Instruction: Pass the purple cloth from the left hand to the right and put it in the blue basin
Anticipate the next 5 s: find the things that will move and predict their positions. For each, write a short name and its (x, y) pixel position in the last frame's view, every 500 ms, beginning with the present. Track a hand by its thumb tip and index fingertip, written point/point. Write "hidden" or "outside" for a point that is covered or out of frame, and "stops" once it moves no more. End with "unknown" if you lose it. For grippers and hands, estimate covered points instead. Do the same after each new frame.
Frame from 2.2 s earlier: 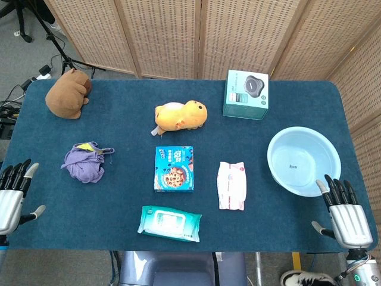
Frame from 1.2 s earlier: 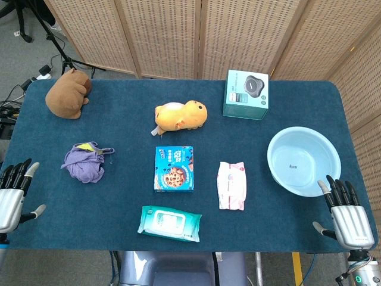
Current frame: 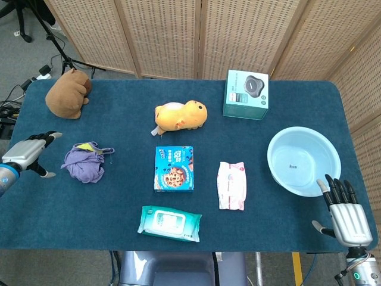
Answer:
purple cloth: (86, 163) (86, 163) (87, 163) (88, 163) (90, 163) (89, 161) (88, 150) (101, 144) (126, 145) (158, 154) (172, 166)
left robot hand: (54, 175)/(61, 135) (64, 175)/(75, 137) (73, 177)/(85, 142) (81, 178)/(94, 146) (82, 181)/(94, 151) (80, 173)/(89, 149) (80, 163)/(85, 139) (92, 158)/(97, 133) (114, 159)/(122, 132) (146, 167)/(155, 140) (160, 178)/(170, 151)
right robot hand: (313, 222)/(317, 181) (314, 221)/(319, 180) (314, 221)/(319, 180) (313, 222)/(318, 180) (314, 222)/(318, 180) (313, 222)/(318, 181) (313, 222)/(318, 181) (315, 222)/(320, 180) (317, 223)/(324, 180) (321, 224)/(331, 181) (327, 225)/(339, 182)

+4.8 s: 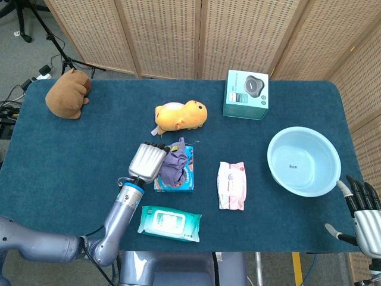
purple cloth: (173, 164) (172, 170) (173, 169) (171, 169) (167, 168) stops
left robot hand: (161, 176)/(170, 150) (160, 182)/(170, 155) (160, 183)/(172, 151) (156, 176)/(169, 138) (127, 164)/(135, 120) (66, 188)/(63, 145) (50, 198)/(44, 156) (47, 196)/(38, 155) (46, 194)/(37, 154) (48, 194)/(40, 154) (51, 195)/(44, 155)
right robot hand: (326, 225)/(338, 182) (327, 226)/(340, 182) (328, 225)/(341, 182) (328, 224)/(341, 181) (325, 223)/(338, 179) (317, 219)/(327, 176) (290, 205)/(294, 159) (251, 189)/(252, 142) (205, 185)/(205, 140) (184, 187)/(183, 144) (172, 186)/(170, 145)

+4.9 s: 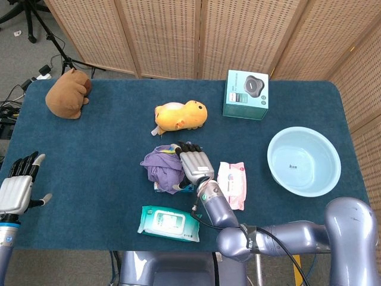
purple cloth: (166, 168) (166, 168) (166, 168) (166, 169) (165, 169) (166, 170) (170, 161) (188, 148) (235, 137) (282, 134) (305, 145)
left robot hand: (51, 195)/(44, 155) (51, 195)/(46, 155) (51, 196)/(47, 157) (54, 200)/(52, 161) (54, 200)/(53, 161) (54, 200)/(52, 161) (54, 200)/(52, 161) (55, 200)/(53, 161) (57, 202)/(57, 163) (60, 203)/(60, 164) (61, 204)/(62, 165)
right robot hand: (173, 187)/(172, 145) (166, 186)/(163, 144) (162, 184)/(160, 144) (166, 186)/(165, 150) (167, 184)/(168, 153) (169, 182)/(169, 154) (174, 174)/(176, 146) (192, 162)/(196, 133) (236, 152)/(245, 124) (280, 148)/(295, 122) (302, 156)/(318, 135)

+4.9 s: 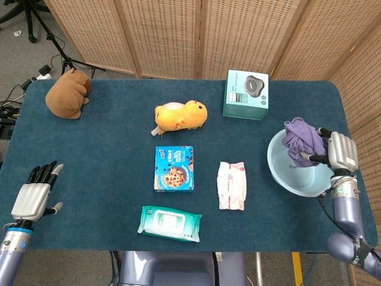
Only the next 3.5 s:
purple cloth: (305, 142) (306, 158) (300, 162) (295, 164) stops
left robot hand: (61, 204)/(63, 165) (61, 204)/(62, 165) (61, 204)/(62, 165) (61, 204)/(62, 165) (62, 201)/(60, 162) (62, 200)/(59, 160) (60, 200)/(58, 161) (58, 199)/(55, 160)
right robot hand: (301, 154)/(318, 132) (303, 167)/(317, 148) (298, 172)/(313, 150) (292, 172)/(307, 140) (304, 174)/(320, 135) (311, 186)/(326, 146) (308, 206)/(319, 167) (310, 209)/(319, 169)

